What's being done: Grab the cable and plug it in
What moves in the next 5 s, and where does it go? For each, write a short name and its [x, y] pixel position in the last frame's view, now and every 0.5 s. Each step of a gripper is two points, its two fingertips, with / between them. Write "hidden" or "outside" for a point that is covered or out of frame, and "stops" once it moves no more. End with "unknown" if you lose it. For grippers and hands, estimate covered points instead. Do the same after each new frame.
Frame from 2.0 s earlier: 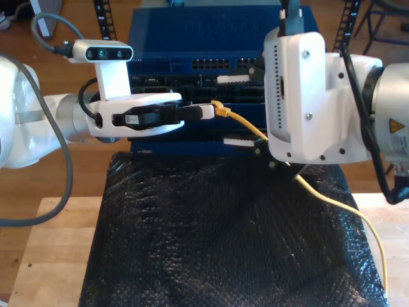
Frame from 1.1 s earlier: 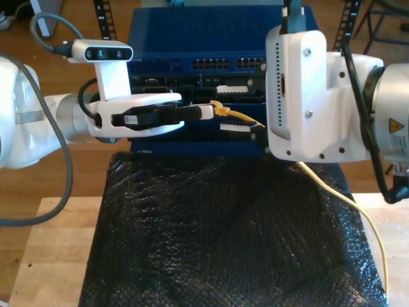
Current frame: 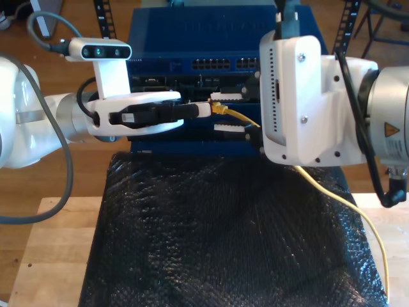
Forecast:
yellow ethernet cable: [323, 190] [323, 187] [328, 177] [328, 174] [326, 174] [325, 173] [327, 175] [330, 176] [336, 179] [343, 182] [345, 179]
robot's left gripper: [209, 114]/[205, 114] [210, 113]/[205, 114] [210, 114]/[205, 115] [211, 113]/[199, 115] [213, 114]/[191, 115] [201, 102]/[173, 103] [168, 101]/[156, 106] [146, 120]/[143, 132] [125, 145]/[125, 163] [96, 157]/[96, 184] [57, 174]/[50, 209]
robot's right gripper: [225, 124]/[222, 102] [225, 124]/[222, 102] [224, 115]/[223, 106] [224, 116]/[223, 108] [223, 116]/[222, 108] [221, 117]/[220, 109] [228, 113]/[228, 106] [247, 108]/[247, 101] [251, 118]/[251, 112] [272, 131]/[272, 125] [283, 147]/[283, 142]

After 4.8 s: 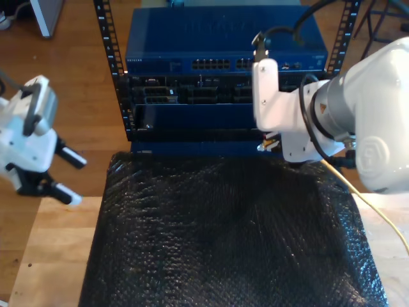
yellow ethernet cable: [343, 180] [349, 179] [350, 184] [348, 187] [348, 189] [347, 193] [345, 194] [343, 193] [344, 189] [345, 190] [346, 192]
robot's left gripper: [79, 168]/[74, 199] [24, 198]/[12, 236] outside outside outside outside outside outside outside outside outside
robot's right gripper: [280, 147]/[279, 141] [291, 147]/[291, 141] [295, 155]/[295, 149] [295, 161]/[295, 155] [295, 163]/[295, 158] [295, 167]/[295, 162] [292, 162]/[292, 157] [289, 155]/[289, 150] [285, 142]/[286, 137] [285, 131]/[286, 126] [283, 144]/[284, 139]

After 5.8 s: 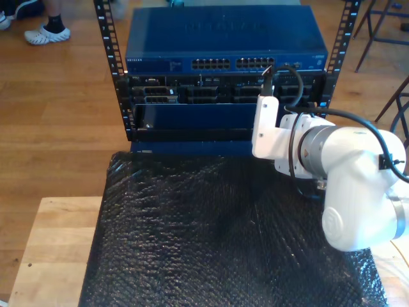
yellow ethernet cable: [348, 196] [350, 195] [353, 195] [351, 190] [350, 186] [348, 181] [347, 179] [345, 177] [345, 179] [344, 179] [341, 176]
robot's right gripper: [279, 143]/[279, 138] [289, 141]/[290, 137] [300, 140]/[301, 135] [298, 126]/[299, 121] [286, 131]/[287, 126] [280, 118]/[280, 114] [282, 89]/[282, 84] [285, 81]/[286, 76] [285, 84]/[286, 80] [284, 88]/[285, 84] [279, 75]/[280, 71]

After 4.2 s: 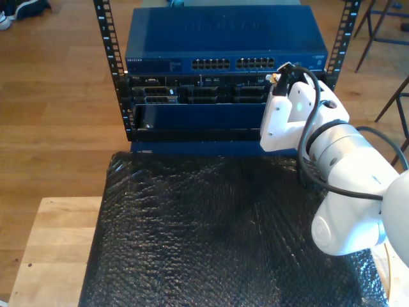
robot's right gripper: [284, 86]/[285, 81] [281, 83]/[282, 78] [279, 76]/[281, 71] [286, 80]/[288, 76] [292, 81]/[293, 77] [287, 85]/[288, 81] [289, 83]/[291, 79] [287, 74]/[288, 71] [292, 76]/[293, 72] [290, 73]/[291, 70] [287, 73]/[288, 70]

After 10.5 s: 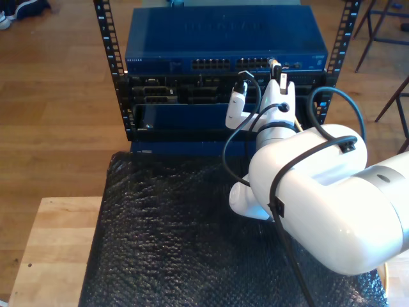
robot's right gripper: [279, 73]/[280, 70] [277, 71]/[278, 68] [277, 73]/[278, 70] [277, 70]/[278, 67] [277, 68]/[278, 65] [277, 70]/[278, 67] [278, 70]/[279, 67] [281, 69]/[282, 66] [283, 79]/[286, 67] [289, 92]/[293, 75] [295, 107]/[301, 83]

